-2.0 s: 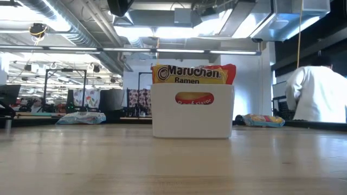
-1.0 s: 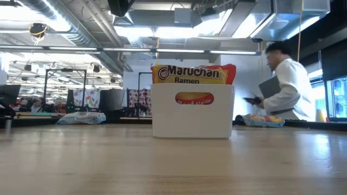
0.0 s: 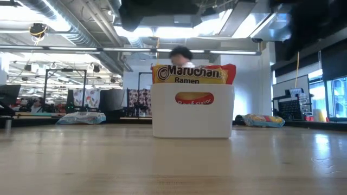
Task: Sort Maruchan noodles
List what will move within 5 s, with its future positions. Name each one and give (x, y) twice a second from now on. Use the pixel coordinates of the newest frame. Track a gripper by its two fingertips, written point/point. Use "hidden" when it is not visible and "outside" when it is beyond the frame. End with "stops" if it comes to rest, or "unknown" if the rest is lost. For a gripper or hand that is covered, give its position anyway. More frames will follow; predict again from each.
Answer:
blue ramen packet: (264, 121) (264, 121) (264, 121) (263, 121) (265, 122) (281, 123) (300, 127) (317, 133) (320, 134) (304, 145) (304, 145)
robot's left gripper: (200, 6)/outside (196, 22)/outside (197, 25)/(207, 5) (197, 23)/(206, 2) (197, 23)/(206, 1) (198, 20)/outside outside outside outside (262, 1)/outside (278, 93)/outside
robot's right gripper: (289, 57)/(289, 57) (254, 82)/(255, 81) (255, 105)/(255, 105) (255, 114)/(255, 114) (258, 114)/(258, 113) (278, 116)/(278, 116) (311, 121)/(311, 121) outside outside (285, 66)/(284, 67) (326, 79)/(305, 98)

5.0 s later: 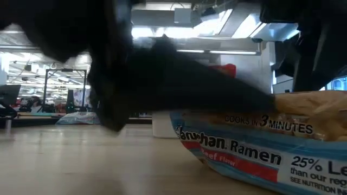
blue ramen packet: (304, 145) (317, 147) (323, 130) (328, 130) (339, 122) hidden hidden hidden hidden hidden hidden
robot's left gripper: (278, 93)/outside (247, 174)/(305, 168) (238, 185)/(291, 193) (257, 161)/(316, 160) (267, 159)/outside (254, 152)/outside (256, 152)/outside (258, 148)/outside (258, 147)/outside (260, 145)/outside (245, 98)/(325, 19)
robot's right gripper: (326, 79)/(305, 98) (346, 109)/(306, 144) (308, 40)/(275, 117) (268, 45)/(254, 115) (270, 67)/(259, 96) outside outside outside outside outside outside

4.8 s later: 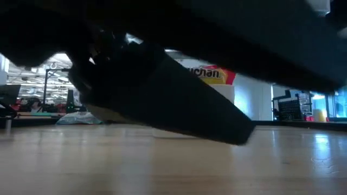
blue ramen packet: (81, 118) (81, 118) (81, 118) (81, 118) (81, 118) (81, 118) (82, 118) (87, 119) (75, 120) (46, 126) (65, 149)
robot's left gripper: (260, 135)/outside (234, 92)/(297, 19) (183, 35)/outside (111, 61)/(116, 54) (88, 83)/(92, 89) (90, 100)/(95, 105) (86, 108)/(93, 113) (91, 113)/(97, 118) (84, 115)/(88, 121) (62, 116)/(64, 118) (129, 75)/(122, 28)
robot's right gripper: outside outside outside outside (236, 40)/(223, 48) (236, 50)/(226, 56) (239, 58)/(229, 62) (239, 57)/(229, 62) (275, 36)/(255, 47) outside/(301, 33) outside

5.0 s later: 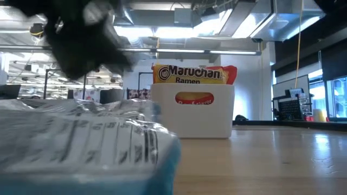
blue ramen packet: (65, 149) (103, 151) (141, 153) (169, 153) (161, 145) (153, 137) (156, 126) (198, 84) (213, 54) (201, 55) (198, 65)
robot's left gripper: (129, 75)/(122, 28) outside (15, 146)/outside (99, 156)/(89, 157) (103, 155)/(91, 156) (57, 92)/(24, 69) (58, 93)/(30, 64) (60, 5)/outside (140, 6)/outside (163, 42)/outside (158, 40)/outside
robot's right gripper: outside outside (245, 14)/(239, 100) (215, 85)/(230, 158) (199, 83)/(204, 137) (188, 100)/(188, 102) (189, 100)/(189, 102) (224, 39)/(224, 40) (242, 20)/(241, 21) (228, 26)/(227, 27) outside/(251, 15)

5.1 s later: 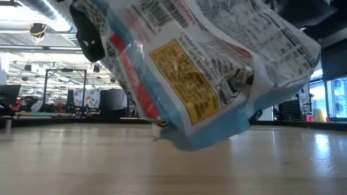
blue ramen packet: (194, 58) (200, 10) (184, 5) (180, 4) (176, 3) (176, 2) (178, 0) (182, 0) (182, 8) (183, 11) (183, 5)
robot's left gripper: (156, 38)/outside outside outside outside outside outside outside outside outside outside outside
robot's right gripper: outside/(285, 18) outside/(317, 22) outside outside outside/(185, 3) outside outside outside outside/(202, 8) outside/(185, 25) outside/(181, 15)

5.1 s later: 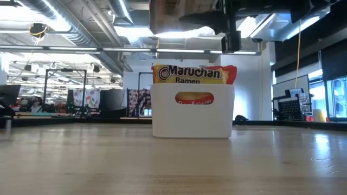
robot's right gripper: outside/(180, 12) outside outside outside outside outside outside outside outside outside outside

